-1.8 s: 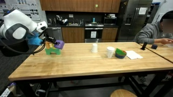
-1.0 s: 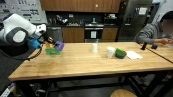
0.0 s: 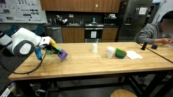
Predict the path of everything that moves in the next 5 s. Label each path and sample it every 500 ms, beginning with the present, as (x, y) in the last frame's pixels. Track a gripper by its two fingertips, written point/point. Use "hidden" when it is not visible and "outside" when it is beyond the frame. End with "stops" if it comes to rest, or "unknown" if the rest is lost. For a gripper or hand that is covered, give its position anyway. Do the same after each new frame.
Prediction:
gripper: (61, 53)/(60, 52) (63, 54)/(62, 53) (61, 55)/(60, 54) (60, 56)/(59, 55) (60, 56)/(59, 54) (60, 56)/(59, 54) (60, 56)/(59, 55) (60, 57)/(59, 54) (60, 57)/(59, 54) (59, 57)/(57, 53) (59, 58)/(56, 54)

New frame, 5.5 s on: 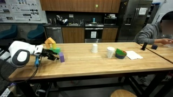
gripper: (59, 58)/(57, 54) (59, 59)/(57, 55) (58, 59)/(56, 54) (58, 57)/(56, 53) (59, 52)/(57, 48) (59, 48)/(57, 43) (60, 43)/(58, 38) (64, 42)/(62, 37) (66, 42)/(64, 37) (64, 44)/(62, 38) (60, 45)/(59, 38)

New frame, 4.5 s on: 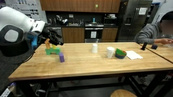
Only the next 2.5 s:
gripper: (64, 44)/(62, 38) (60, 46)/(59, 38) (59, 50)/(58, 42) (58, 52)/(58, 44) (58, 42)/(58, 34) (58, 38)/(57, 29)

